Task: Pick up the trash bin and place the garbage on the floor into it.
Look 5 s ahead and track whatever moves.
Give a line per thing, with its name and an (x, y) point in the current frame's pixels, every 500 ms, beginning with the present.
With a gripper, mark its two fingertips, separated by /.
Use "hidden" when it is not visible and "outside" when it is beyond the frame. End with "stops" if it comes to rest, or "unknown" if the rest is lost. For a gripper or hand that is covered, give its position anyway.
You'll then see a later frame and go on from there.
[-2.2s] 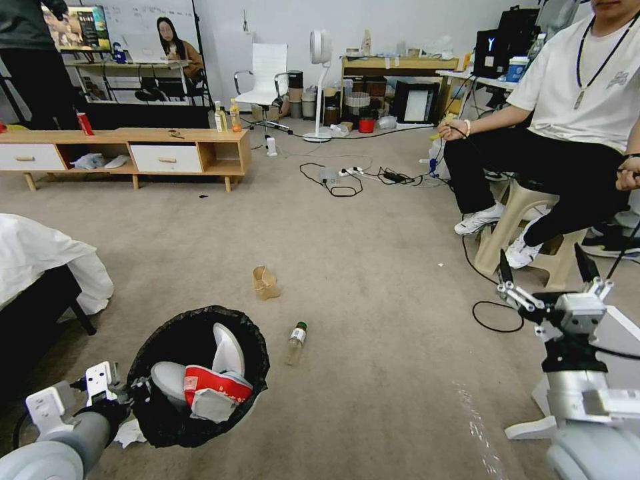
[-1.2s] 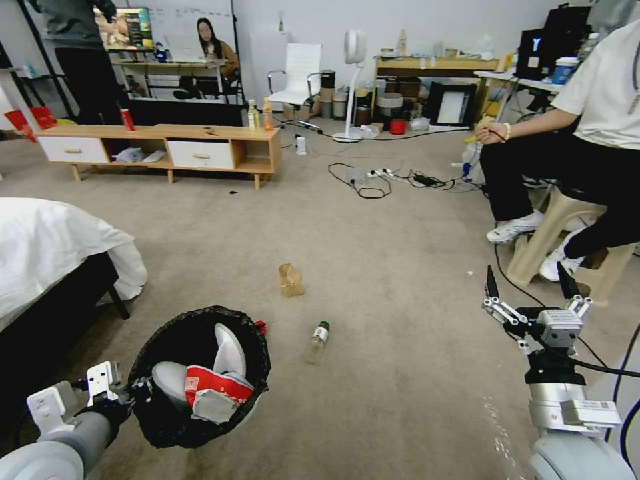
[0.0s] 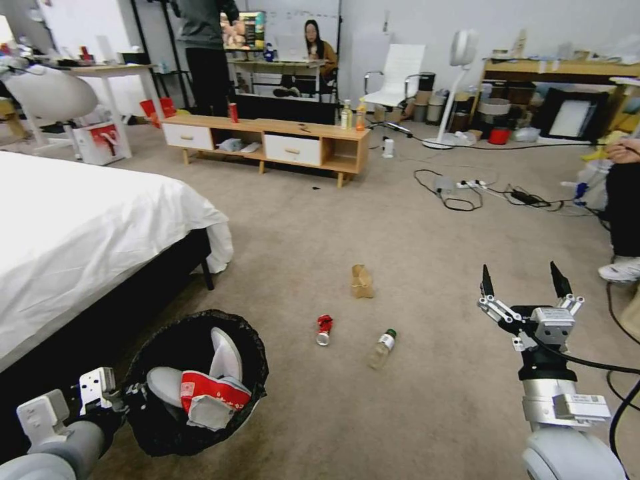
trash bin with black liner: (196, 383) (196, 386) (196, 389) (196, 394) (196, 399) (199, 394) (199, 394) (199, 394) (200, 397) stops
crumpled white tissue: hidden (277, 368) (309, 366) (323, 365) (330, 364) (331, 364) (332, 369) (334, 397) (335, 418) stops
clear bottle with green cap: (382, 349) (423, 361) (469, 382) (487, 389) (497, 393) (499, 394) (503, 400) hidden hidden hidden (533, 461)
robot's left gripper: (146, 381)/(147, 381) (145, 384)/(146, 383) (144, 386)/(145, 386) (143, 392)/(144, 392) (143, 395)/(144, 395) (147, 390)/(148, 390) (147, 390)/(148, 389) (147, 390)/(148, 390) (147, 392)/(148, 392) stops
robot's right gripper: (553, 269)/(486, 270) (549, 269)/(483, 271) (546, 270)/(481, 272) (542, 272)/(478, 274) (540, 274)/(477, 277) (535, 275)/(473, 280) (534, 275)/(472, 281) (533, 276)/(472, 282) (531, 276)/(470, 283) (530, 277)/(469, 283) (518, 272)/(461, 280)

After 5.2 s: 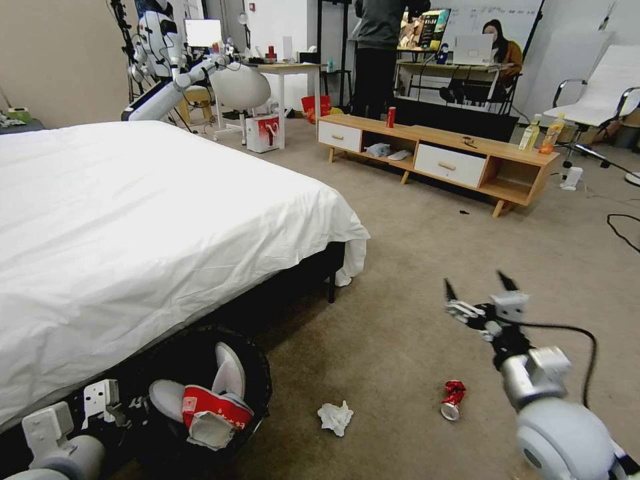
crumpled white tissue: (335, 418) (335, 418) (335, 418) (335, 418) (335, 418) (335, 418) (335, 418) (335, 418) (335, 418) (320, 401) (280, 362)
robot's left gripper: (148, 394)/(149, 393) (154, 389)/(155, 389) (152, 393)/(153, 392) (149, 397)/(150, 397) (148, 400)/(149, 399) (148, 400)/(149, 400) (148, 401)/(149, 401) (149, 402)/(150, 402) (148, 403)/(149, 403) (153, 400)/(154, 400) (161, 385)/(162, 384)
robot's right gripper: (489, 276)/(438, 284) (402, 345)/(364, 356) (347, 390)/(313, 409) (353, 407)/(322, 428) (361, 404)/(331, 423) (343, 408)/(313, 426) (344, 412)/(316, 429) (347, 414)/(326, 427) (338, 418)/(333, 421) (349, 407)/(349, 407) (336, 340)/(336, 341)

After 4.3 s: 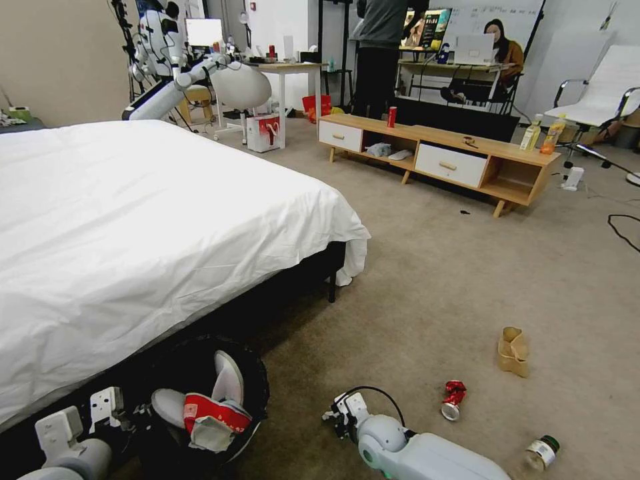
trash bin with black liner: (199, 408) (204, 400) (209, 392) (214, 384) (214, 384) (213, 385) (212, 386) (210, 388) (208, 389) (207, 392) (209, 397)
crumpled white tissue: (336, 417) (296, 378) (255, 338) (215, 299) (215, 346) (231, 360) (243, 377) (251, 387) (250, 386) (250, 389) (251, 396)
robot's left gripper: (150, 403)/(151, 402) (159, 392)/(160, 391) (164, 382)/(165, 381) (167, 377)/(168, 377) (167, 375)/(168, 375) (165, 377)/(166, 377) (164, 379)/(165, 379) (163, 381)/(163, 380) (161, 382)/(162, 381) (159, 383)/(160, 383) (155, 394)/(156, 393)
robot's right gripper: (340, 418)/(340, 418) (346, 367)/(346, 367) (319, 308)/(318, 308) (228, 300)/(228, 300) (225, 357)/(225, 358) (241, 360)/(240, 360) (248, 350)/(231, 361) (255, 339)/(215, 365) (272, 302)/(227, 325) (429, 179)/(382, 181) (610, 166)/(537, 167)

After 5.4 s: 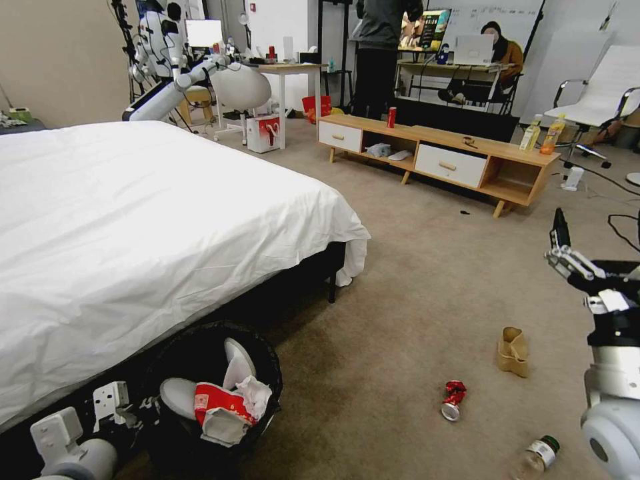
clear bottle with green cap: (533, 461) (533, 461) (515, 447) (462, 413) (402, 388) (370, 379) (363, 378) (382, 382) (414, 392) (416, 399) (423, 423)
robot's right gripper: outside/(560, 212) (633, 236)/(553, 233) (626, 240)/(548, 236) (613, 252)/(536, 250) (539, 291)/(475, 294) (520, 304)/(460, 307) (520, 301)/(460, 305) (520, 301)/(460, 304) (520, 303)/(460, 306) (525, 303)/(465, 305) (526, 302)/(466, 304)

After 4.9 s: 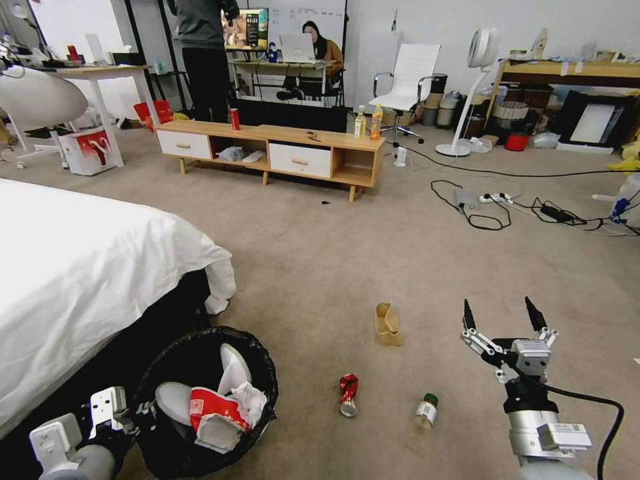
clear bottle with green cap: (423, 422) (424, 427) (424, 431) (424, 431) (424, 431) (424, 431) (424, 431) (424, 431) (426, 430) (431, 412) (442, 359)
robot's right gripper: (527, 303)/(467, 305) (531, 303)/(470, 304) (535, 344)/(481, 332) (479, 419)/(434, 400) (469, 436)/(428, 417) (455, 433)/(419, 416) (448, 444)/(415, 426) (435, 441)/(406, 426) (430, 440)/(412, 431) (436, 441)/(428, 437) (455, 396)/(446, 392)

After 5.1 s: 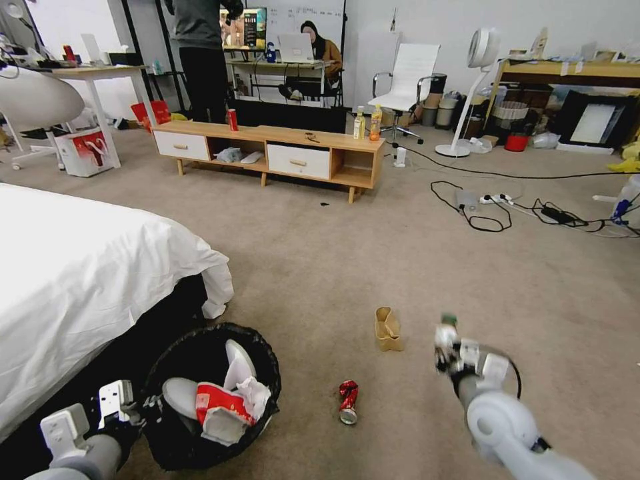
trash bin with black liner: (212, 396) (216, 382) (222, 378) (221, 375) (220, 375) (220, 375) (220, 377) (219, 379) (215, 382) (204, 387) (201, 391)
crumpled white tissue: (253, 397) (257, 383) (263, 381) (262, 379) (261, 380) (260, 382) (259, 384) (257, 387) (252, 389) (242, 394) (239, 397)
clear bottle with green cap: (445, 345) (390, 250) (261, 276) (239, 324) (244, 346) (249, 360) (242, 373) (239, 379) (234, 381) (223, 386) (221, 389)
robot's left gripper: (162, 393)/(163, 392) (166, 379)/(167, 379) (173, 374)/(174, 374) (174, 369)/(175, 369) (173, 368)/(174, 367) (173, 370)/(174, 370) (173, 371)/(174, 371) (172, 374)/(172, 373) (165, 377)/(166, 377) (153, 384)/(154, 384) (151, 388)/(152, 387)
robot's right gripper: (446, 356)/(438, 353) (396, 263)/(388, 263) (306, 262)/(296, 264) (242, 335)/(232, 340) (250, 355)/(240, 360) (262, 361)/(246, 368) (269, 352)/(231, 370) (276, 325)/(231, 342) (332, 215)/(288, 217) (438, 180)/(391, 182) (460, 246)/(413, 247)

